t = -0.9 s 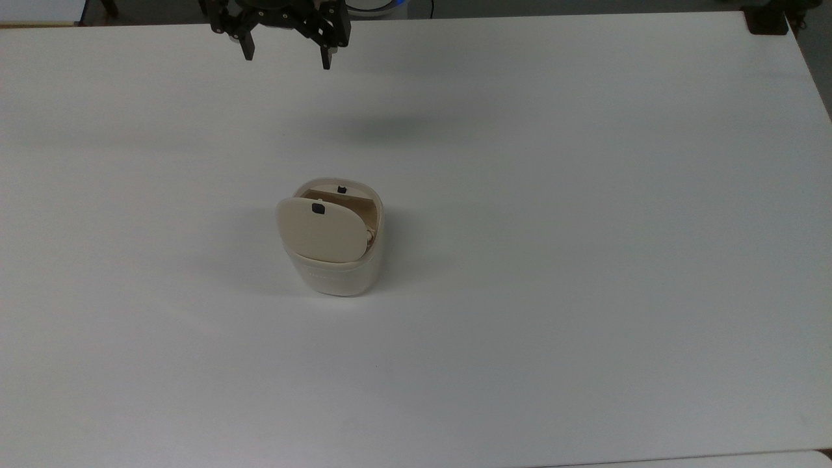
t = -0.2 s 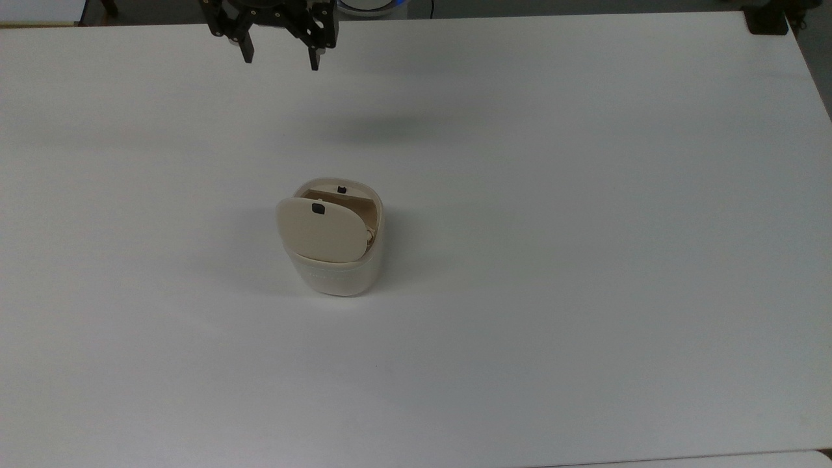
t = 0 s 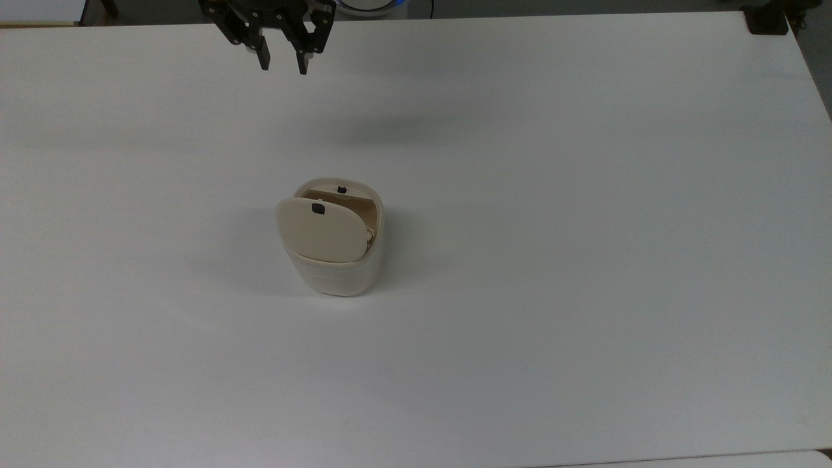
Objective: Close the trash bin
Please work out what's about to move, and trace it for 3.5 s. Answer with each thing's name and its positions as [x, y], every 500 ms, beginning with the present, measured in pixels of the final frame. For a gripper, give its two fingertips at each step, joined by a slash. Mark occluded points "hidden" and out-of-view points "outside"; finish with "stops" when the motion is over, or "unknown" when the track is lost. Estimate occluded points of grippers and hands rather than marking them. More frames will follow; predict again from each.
gripper: [268, 66]/[306, 70] [291, 135]/[292, 135] [289, 200]/[290, 200] [317, 224]/[317, 224] [332, 199]/[333, 199] [342, 203]/[343, 203] [338, 166]/[342, 166] [272, 61]/[329, 65]

